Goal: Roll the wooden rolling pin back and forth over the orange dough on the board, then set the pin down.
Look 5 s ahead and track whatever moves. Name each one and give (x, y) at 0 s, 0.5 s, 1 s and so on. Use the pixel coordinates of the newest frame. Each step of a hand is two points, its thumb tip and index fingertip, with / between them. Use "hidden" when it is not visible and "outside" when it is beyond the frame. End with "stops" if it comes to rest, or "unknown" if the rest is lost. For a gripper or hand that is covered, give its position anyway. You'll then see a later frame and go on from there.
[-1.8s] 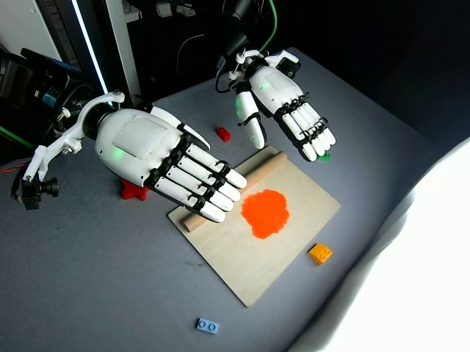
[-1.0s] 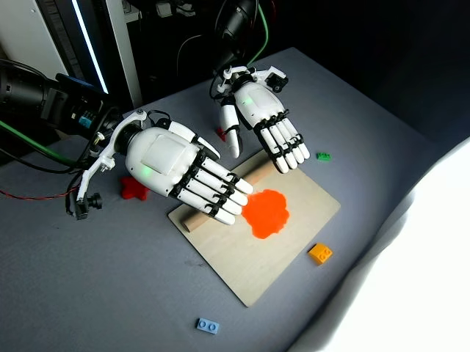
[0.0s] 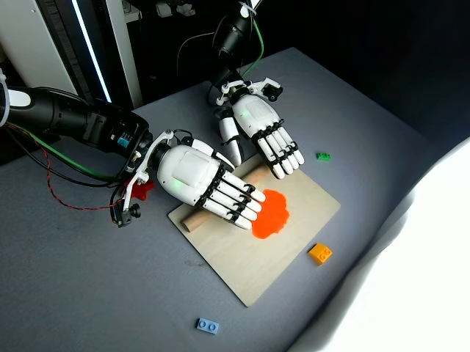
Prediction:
wooden rolling pin: (235, 191) (235, 191) (235, 191) (236, 192) (238, 195) (240, 198) (243, 201) (247, 205) (250, 208) (252, 212) (255, 215)
left robot hand: (234, 169)/(264, 199) (235, 173)/(263, 203) (236, 176)/(263, 207) (238, 179)/(263, 211) (240, 182)/(266, 214) (242, 184)/(268, 217) (245, 187)/(270, 220) (248, 190)/(274, 225) (251, 195)/(276, 230) (253, 199)/(278, 235) (256, 202)/(282, 238)
right robot hand: (237, 165)/(281, 177) (237, 168)/(281, 181) (237, 171)/(280, 184) (237, 173)/(280, 187) (240, 175)/(283, 188) (244, 179)/(287, 192) (248, 183)/(291, 196) (252, 187)/(295, 202) (255, 191)/(300, 207) (258, 194)/(304, 210) (263, 198)/(309, 214)

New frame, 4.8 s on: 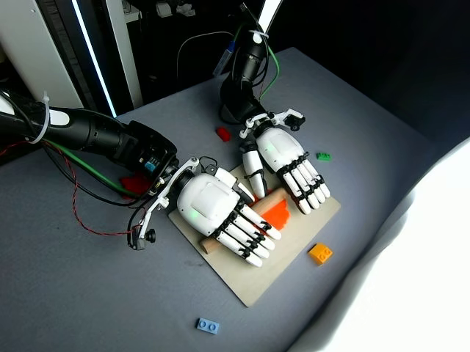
wooden rolling pin: (254, 213) (257, 218) (260, 221) (262, 225) (265, 228) (269, 232) (271, 235) (274, 238) stops
left robot hand: (254, 201)/(280, 237) (258, 203)/(284, 239) (261, 209)/(287, 247) (264, 212)/(290, 251) (266, 215)/(292, 255) (268, 219)/(294, 260) (270, 222)/(296, 265) (272, 226)/(298, 270) (273, 229)/(300, 272) stops
right robot hand: (261, 197)/(307, 213) (266, 200)/(312, 216) (269, 203)/(315, 217) (272, 204)/(318, 219) (274, 207)/(321, 221) (276, 210)/(324, 224) (279, 213)/(326, 227) (281, 215)/(328, 230) (282, 217)/(330, 232) stops

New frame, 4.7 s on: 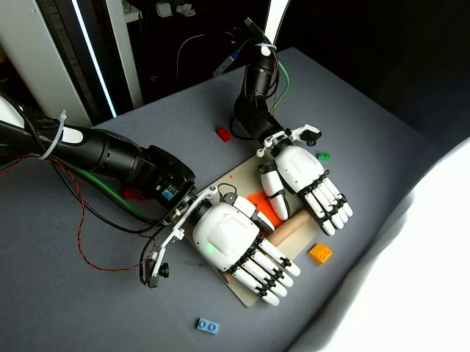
wooden rolling pin: (275, 241) (275, 241) (275, 241) (275, 241) (274, 241) (272, 239) (270, 236) (268, 233) (266, 231) (264, 227) (262, 224)
left robot hand: (273, 230)/(299, 274) (273, 230)/(299, 273) (272, 230)/(299, 272) (271, 229)/(297, 271) (271, 227)/(295, 269) (267, 223)/(290, 264) (263, 218)/(286, 258) (260, 213)/(282, 252) (257, 209)/(279, 247) (254, 205)/(277, 243) (250, 201)/(274, 237)
right robot hand: (284, 219)/(331, 235) (284, 219)/(330, 235) (284, 219)/(329, 235) (284, 219)/(328, 236) (283, 219)/(327, 237) (282, 217)/(325, 236) (280, 215)/(323, 233) (278, 212)/(321, 231) (276, 209)/(318, 228) (273, 205)/(315, 223) (271, 201)/(313, 219)

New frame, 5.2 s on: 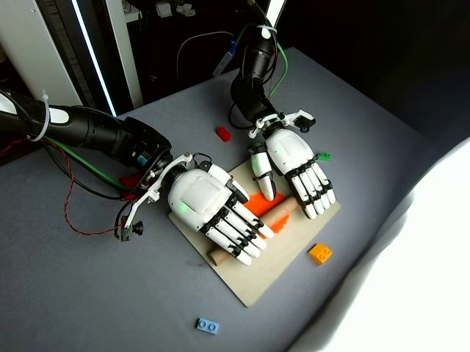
wooden rolling pin: (261, 223) (258, 219) (255, 214) (252, 210) (249, 207) (246, 203) (243, 200) (241, 198) (239, 195) (238, 191) (234, 187)
left robot hand: (249, 199)/(272, 235) (245, 197)/(268, 232) (239, 194)/(263, 227) (236, 192)/(259, 224) (233, 190)/(257, 222) (230, 187)/(253, 219) (228, 185)/(250, 217) (227, 183)/(249, 214) (226, 179)/(248, 210) stops
right robot hand: (270, 199)/(312, 218) (269, 195)/(310, 213) (265, 191)/(306, 210) (262, 188)/(303, 208) (260, 184)/(299, 203) (257, 181)/(296, 200) (255, 178)/(294, 197) (251, 175)/(289, 195) (249, 172)/(286, 192) (246, 169)/(282, 190) (245, 167)/(281, 188)

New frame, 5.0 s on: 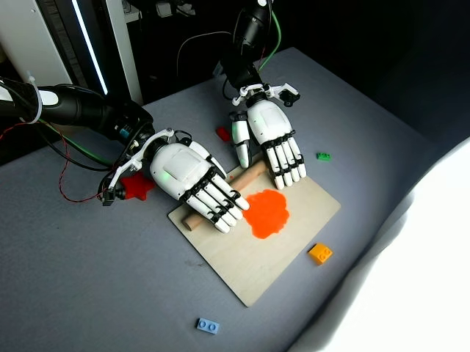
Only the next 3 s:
left robot hand: (225, 176)/(248, 208) (228, 179)/(251, 210) (232, 181)/(253, 213) (235, 182)/(257, 214) (239, 177)/(263, 208) (252, 175)/(277, 208) (262, 186)/(290, 227)
right robot hand: (245, 167)/(281, 188) (244, 167)/(280, 188) (247, 167)/(282, 188) (253, 166)/(290, 189) (260, 165)/(301, 189) (256, 164)/(297, 194) (268, 158)/(311, 188)

